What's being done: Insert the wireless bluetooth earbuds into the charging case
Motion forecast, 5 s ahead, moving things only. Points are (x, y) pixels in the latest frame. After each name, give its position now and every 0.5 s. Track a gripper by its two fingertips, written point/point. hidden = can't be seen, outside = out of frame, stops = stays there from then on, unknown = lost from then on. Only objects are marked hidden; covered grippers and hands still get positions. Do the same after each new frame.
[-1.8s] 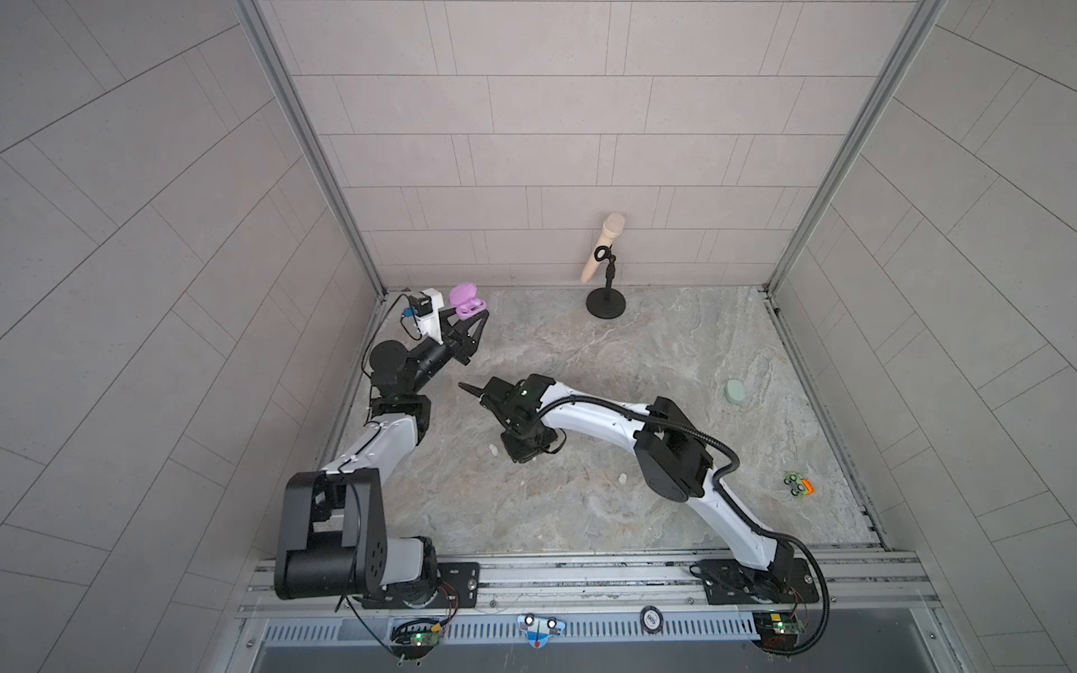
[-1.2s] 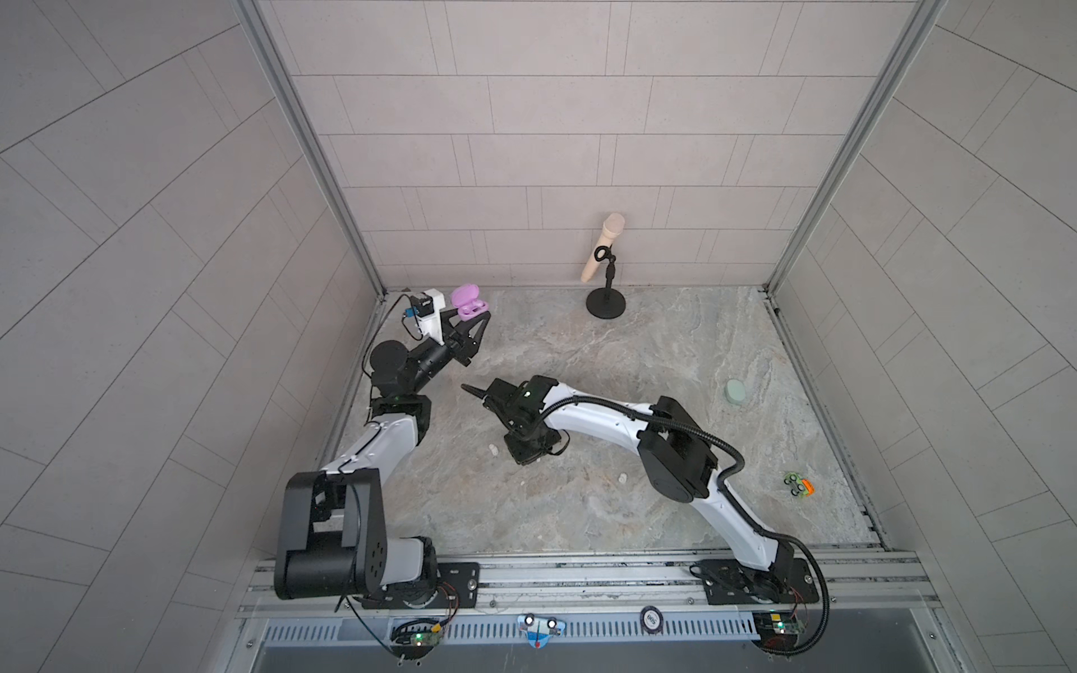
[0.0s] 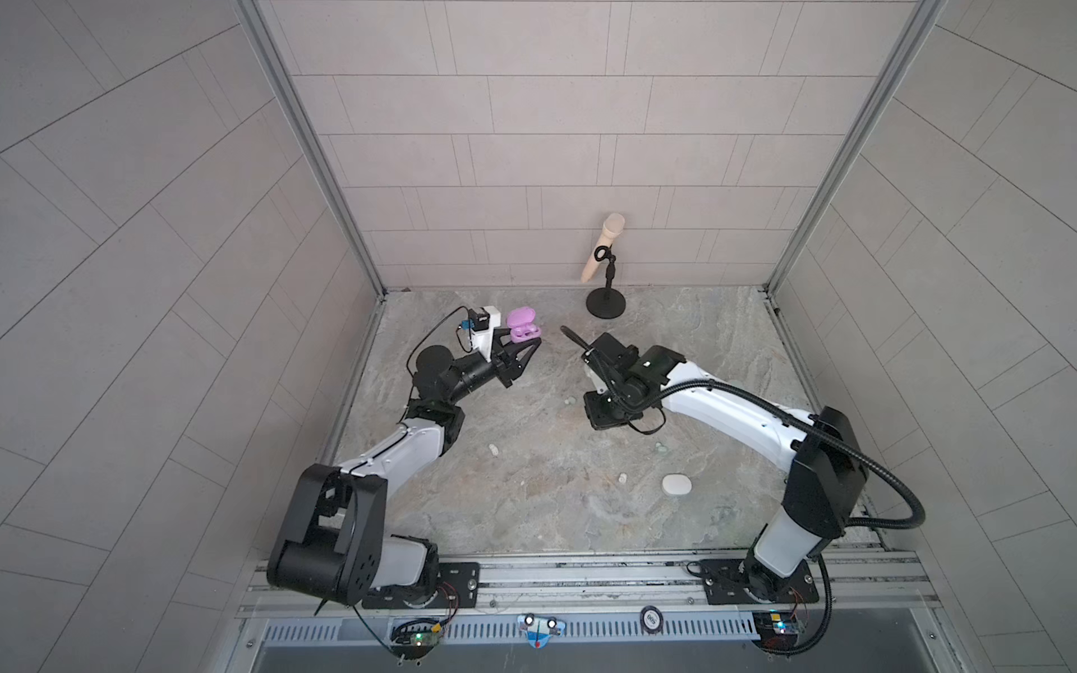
pink charging case: (523, 325) (549, 338) (577, 353) (590, 364) stops
left gripper: (525, 333)/(542, 340) (551, 346)/(566, 354) (581, 362)/(594, 374) (595, 370)/(608, 383) stops
right gripper: (591, 426)/(596, 429) (600, 387)/(602, 390) (599, 362)/(599, 365) (591, 357)/(591, 361) (584, 358)/(584, 362) stops

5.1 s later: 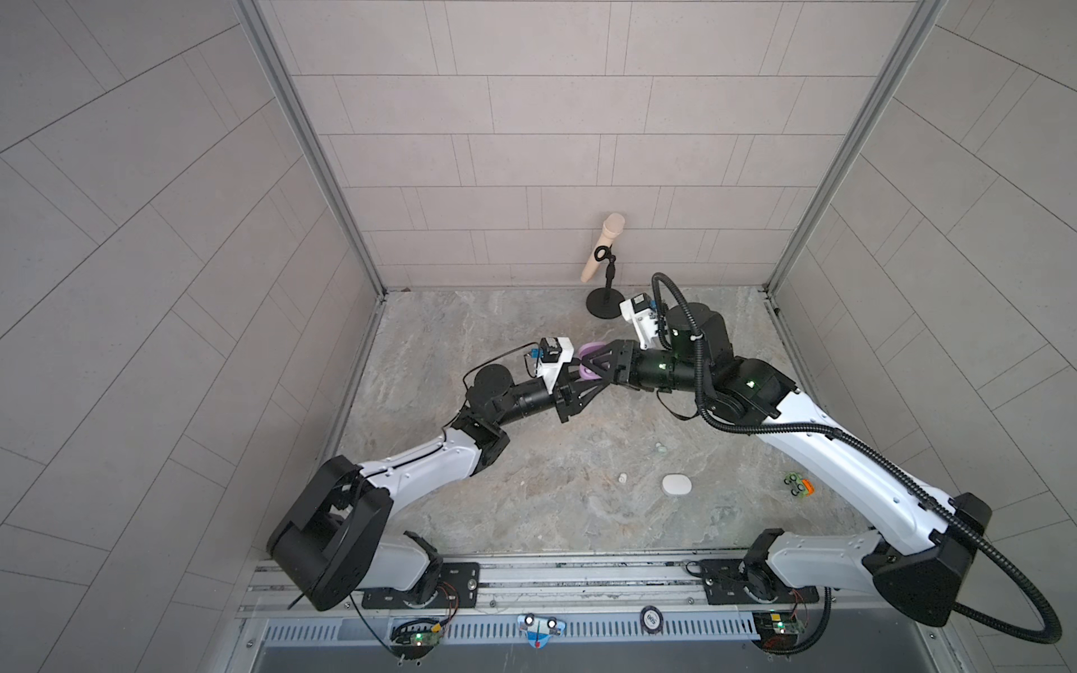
pink charging case: (591, 360) (591, 359) (591, 358) (591, 359) (592, 360) (593, 362) (596, 373) (604, 386) (602, 391) stops
pink earbud: hidden hidden (584, 368) (584, 368) (584, 368) (586, 372) (591, 383) (599, 392) hidden hidden hidden
left gripper: (596, 365)/(609, 380) (595, 364)/(607, 379) (594, 363)/(606, 379) (595, 364)/(606, 379) (596, 365)/(608, 380) (596, 368)/(609, 382) (601, 378)/(613, 393) (609, 387)/(619, 404) stops
right gripper: (581, 358)/(581, 362) (582, 362)/(582, 365) (584, 365)/(584, 368) (583, 363)/(583, 367) (586, 363)/(586, 367) (596, 364)/(596, 367) (602, 352)/(602, 355) (595, 357)/(595, 362) (603, 380)/(604, 387) (596, 386)/(605, 401) (588, 388)/(603, 405)

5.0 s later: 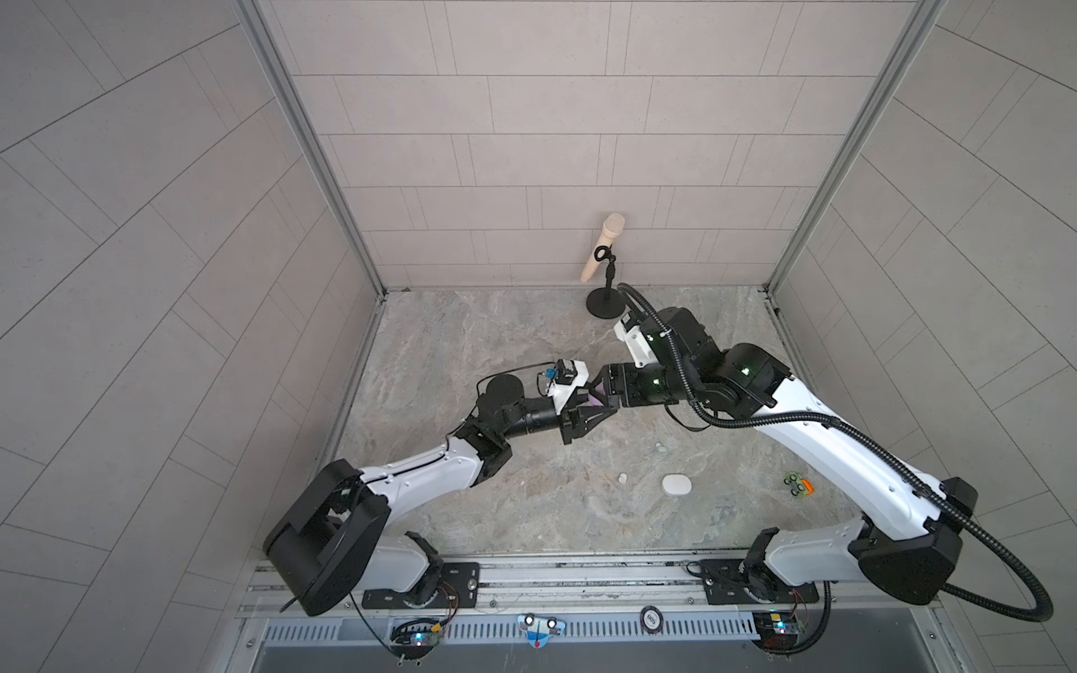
pink charging case: (599, 397) hidden hidden hidden hidden (692, 437) (697, 439) hidden hidden (698, 439) (698, 439)
left gripper: (606, 392)/(616, 407) (606, 392)/(616, 409) (600, 386)/(617, 411) (591, 386)/(613, 421) (585, 387)/(609, 425) (582, 387)/(608, 424) (579, 387)/(606, 423) (569, 388)/(599, 422) (559, 389)/(592, 420) (551, 389)/(585, 419) (547, 389)/(582, 417)
right gripper: (587, 389)/(602, 405) (584, 392)/(597, 407) (585, 392)/(597, 407) (624, 401)/(634, 415) (660, 421)/(675, 430) (679, 438)/(701, 443) (683, 440)/(712, 445) (689, 444)/(720, 449) (701, 420)/(735, 431) (714, 379)/(750, 397) (702, 374)/(739, 389)

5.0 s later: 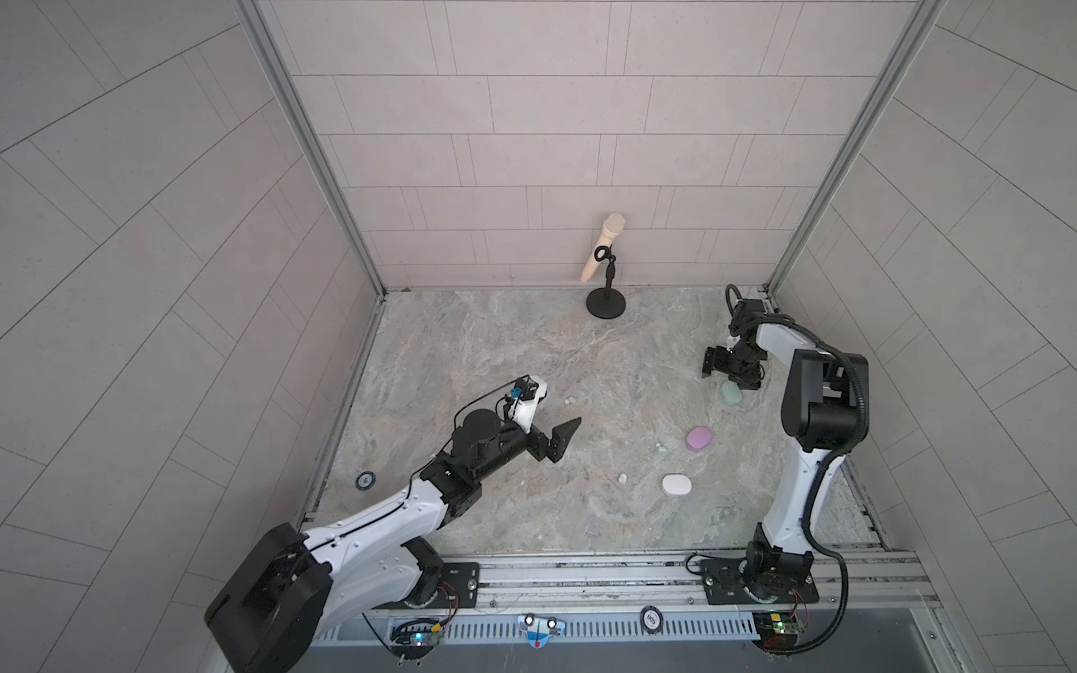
mint green charging case: (730, 392) (717, 400) (717, 400) (717, 401) (717, 402) (717, 402) (718, 403) (707, 405) (677, 407) (646, 412) (639, 413)
left gripper: (547, 389)/(582, 417) (547, 389)/(582, 417) (547, 389)/(582, 417) (547, 389)/(582, 418) (547, 389)/(581, 419) (547, 389)/(581, 419) (547, 389)/(581, 420) (560, 389)/(591, 424) (594, 392)/(617, 433) (623, 397)/(640, 440) (626, 399)/(641, 436)
right gripper: (703, 374)/(740, 389) (689, 382)/(727, 392) (699, 385)/(739, 401) (699, 393)/(735, 409) (700, 397)/(732, 412) (701, 397)/(730, 412) (704, 398)/(731, 413) (693, 402)/(720, 415) (661, 408)/(689, 416) (633, 417)/(656, 422) (627, 417)/(649, 422)

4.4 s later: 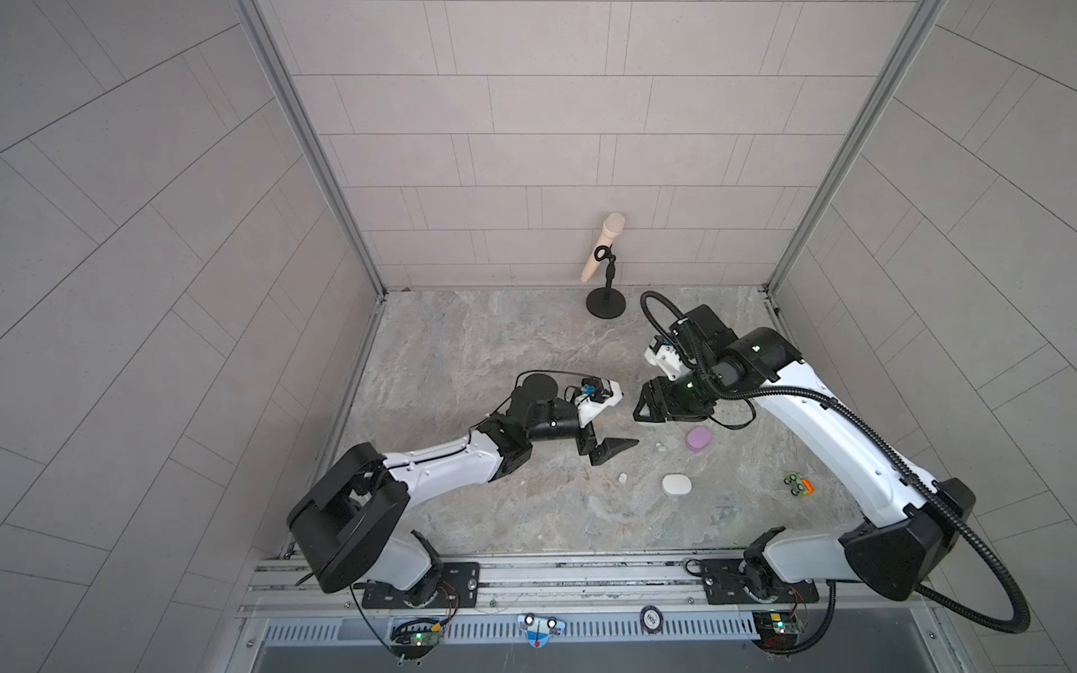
mint green charging case: (648, 412) (640, 413) (632, 413) (626, 414) (626, 414) (626, 415) (624, 418) (623, 421) stops
left gripper: (623, 397)/(640, 441) (625, 399)/(641, 437) (627, 401)/(642, 432) (630, 403)/(643, 429) (631, 406)/(643, 427) (632, 410)/(642, 427) (631, 413)/(640, 431) (629, 417)/(638, 436) (628, 422)/(637, 440) stops
right gripper: (634, 417)/(658, 422) (628, 417)/(651, 422) (621, 416)/(644, 421) (616, 416)/(638, 421) (616, 416)/(638, 421) (617, 415)/(639, 421) (621, 414)/(643, 423) (624, 412)/(648, 426) (618, 421)/(642, 439) stops

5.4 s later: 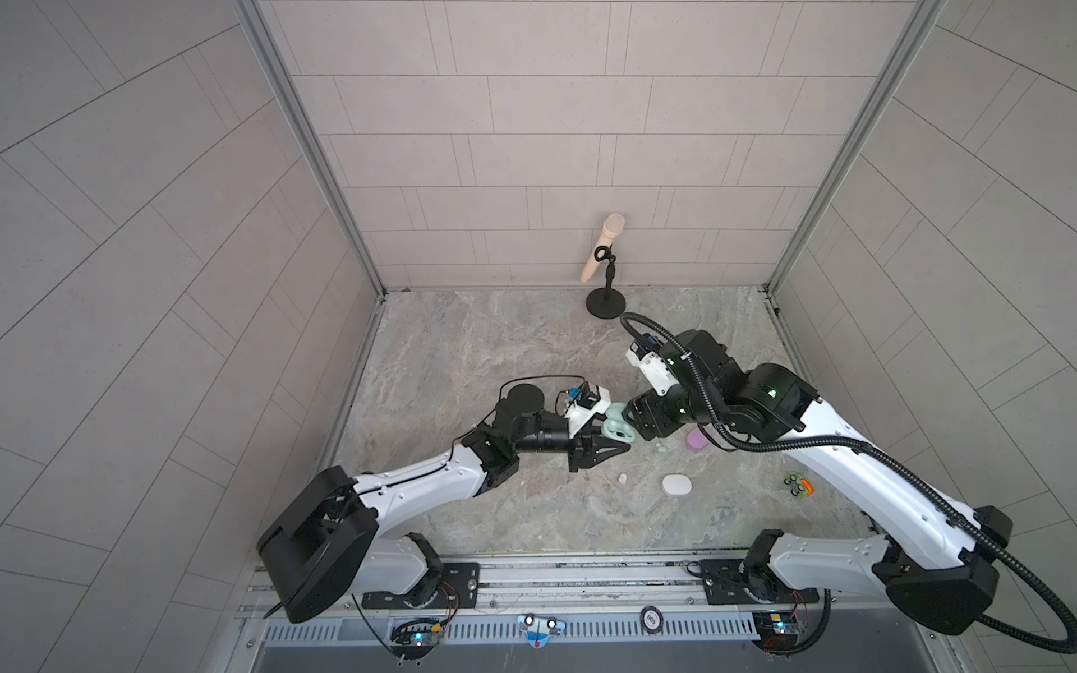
mint green charging case: (618, 422) (607, 421) (596, 414) (590, 410) stops
mint green earbud: (660, 448) (660, 448) (660, 448) (660, 448) (656, 445) (645, 439) stops
left gripper: (624, 429)/(631, 446) (612, 428)/(620, 445) (601, 422)/(610, 438) (596, 418)/(605, 432) stops
right gripper: (623, 414)/(646, 439) (633, 407)/(657, 431) (645, 425)/(661, 439) (642, 445)/(672, 451) (634, 445)/(669, 451) (622, 434)/(656, 443) (622, 430)/(655, 437) (620, 431)/(650, 433) (620, 436)/(649, 438) (626, 444)/(652, 448) (633, 437)/(650, 441)

